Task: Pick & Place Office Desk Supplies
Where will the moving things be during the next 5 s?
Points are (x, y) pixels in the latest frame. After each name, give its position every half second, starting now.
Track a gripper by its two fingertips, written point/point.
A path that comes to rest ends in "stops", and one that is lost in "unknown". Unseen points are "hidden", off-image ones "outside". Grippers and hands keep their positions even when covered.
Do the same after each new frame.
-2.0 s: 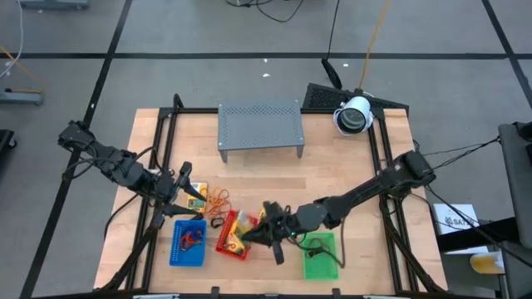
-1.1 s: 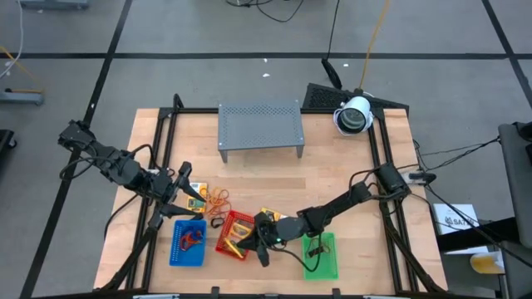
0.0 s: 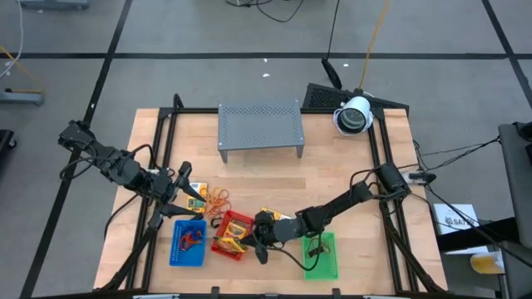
robot's left gripper: (206, 203)/(200, 216) (201, 214)/(192, 226) (200, 216)/(191, 228) (201, 217)/(192, 229) (208, 223)/(200, 234) (212, 244)/(206, 255) (231, 250)/(227, 260) (238, 225)/(237, 235) (236, 231)/(235, 241) (222, 227)/(223, 237) (217, 224)/(219, 234)
robot's right gripper: (240, 241)/(240, 241) (240, 236)/(240, 236) (238, 233)/(239, 233) (236, 226)/(237, 221) (230, 215)/(230, 210) (246, 194)/(247, 188) (250, 193)/(252, 187) (251, 202)/(253, 195) stops

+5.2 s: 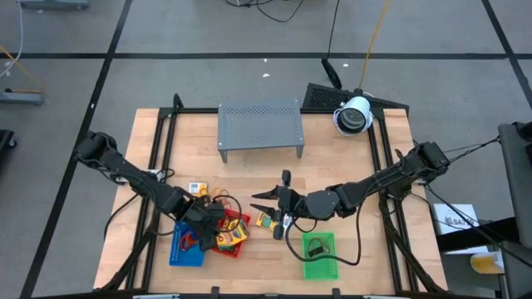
robot's left gripper: (219, 225)/(220, 234) (217, 228)/(219, 237) (226, 241)/(227, 251) (240, 242)/(239, 252) (251, 211)/(254, 219) (252, 200)/(257, 205) (271, 209)/(276, 213) (269, 203)/(276, 207) (257, 208)/(265, 212) (258, 211)/(266, 214) (263, 217)/(271, 220)
robot's right gripper: (251, 202)/(253, 195) (252, 207)/(254, 200) (253, 210)/(254, 203) (255, 215)/(256, 208) (258, 213)/(259, 207) (288, 203)/(291, 196) (323, 198)/(326, 191) (351, 217)/(352, 210) (366, 227)/(366, 219) (373, 233)/(372, 224) (374, 233)/(373, 225)

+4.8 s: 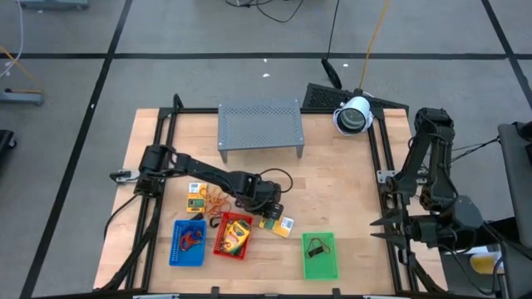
yellow crayon box: (277, 223) (283, 222) (289, 220) (295, 218) (264, 211) (240, 213) (233, 219) (233, 223) (234, 225) (235, 227) (235, 232)
robot's left gripper: (262, 215)/(270, 218) (270, 220)/(271, 220) (288, 220)/(288, 220) (284, 209)/(284, 209) (251, 202)/(251, 203) (232, 203)/(232, 203) (223, 209)/(223, 209) (225, 211)/(225, 211) (227, 219)/(227, 219) (231, 234)/(231, 236) (233, 240)/(233, 249)
robot's right gripper: (374, 233)/(373, 225) (376, 235)/(375, 227) (377, 236)/(376, 228) (373, 225)/(373, 217) (361, 202)/(362, 195) (351, 193)/(353, 186) (336, 196)/(340, 191) (331, 201)/(334, 196) (326, 203)/(329, 198) (325, 207)/(327, 201) (323, 211)/(326, 205)

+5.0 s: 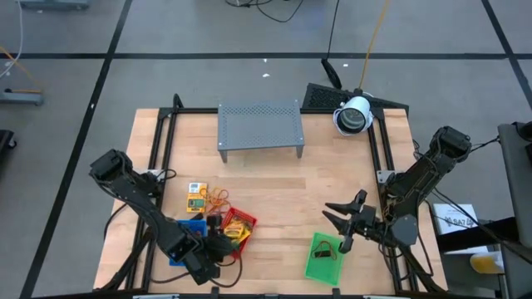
robot's left gripper: (233, 240)/(233, 249) (234, 239)/(233, 253) (240, 236)/(240, 250) (233, 218)/(235, 231) (213, 197)/(217, 210) (201, 187)/(208, 198) (196, 181)/(202, 192) (186, 189)/(192, 199) (190, 203)/(195, 213) (188, 204)/(194, 214) (189, 210)/(194, 221)
robot's right gripper: (323, 211)/(326, 205) (322, 216)/(324, 209) (318, 222)/(319, 215) (317, 220)/(318, 213) (317, 212)/(320, 205) (318, 214)/(320, 208) stops

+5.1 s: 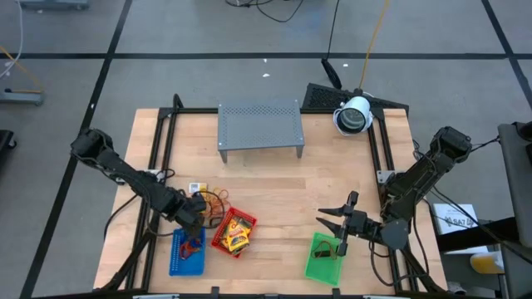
small black clip: hidden hidden hidden hidden hidden hidden hidden hidden (229, 208) (242, 205) (251, 204)
robot's left gripper: (191, 214)/(195, 224) (198, 222)/(200, 233) (193, 211)/(197, 222) (193, 208)/(197, 219) (191, 212)/(195, 222) (194, 218)/(195, 220) (196, 219)/(196, 219) (206, 211)/(206, 211) (231, 212)/(231, 212) (246, 205)/(246, 206) (258, 210)/(258, 210)
robot's right gripper: (317, 217)/(319, 211) (316, 222)/(317, 215) (316, 222)/(317, 215) (316, 222)/(317, 215) (316, 222)/(317, 215) (316, 222)/(317, 215) (316, 222)/(317, 215) (316, 222)/(317, 215) (314, 215)/(315, 209) (300, 208)/(301, 201) (286, 201)/(287, 192)

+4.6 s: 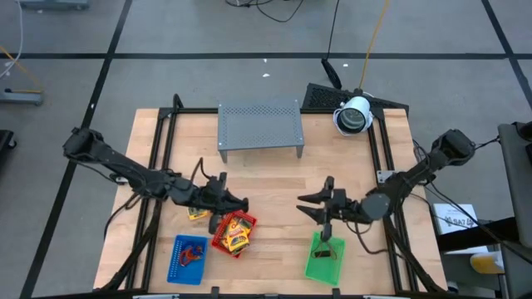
small black clip: (245, 204) (252, 204) (259, 203) stops
robot's left gripper: (249, 207)/(249, 207) (260, 209)/(260, 209) (264, 207)/(263, 207) stops
robot's right gripper: (297, 205)/(298, 198) (283, 202)/(284, 192) (276, 202)/(276, 192) (268, 205)/(269, 194) (266, 202)/(267, 191) (264, 203)/(264, 191) (263, 204)/(263, 192) (260, 201)/(261, 190) (255, 204)/(256, 193) (256, 205)/(256, 194) (256, 201)/(256, 199)

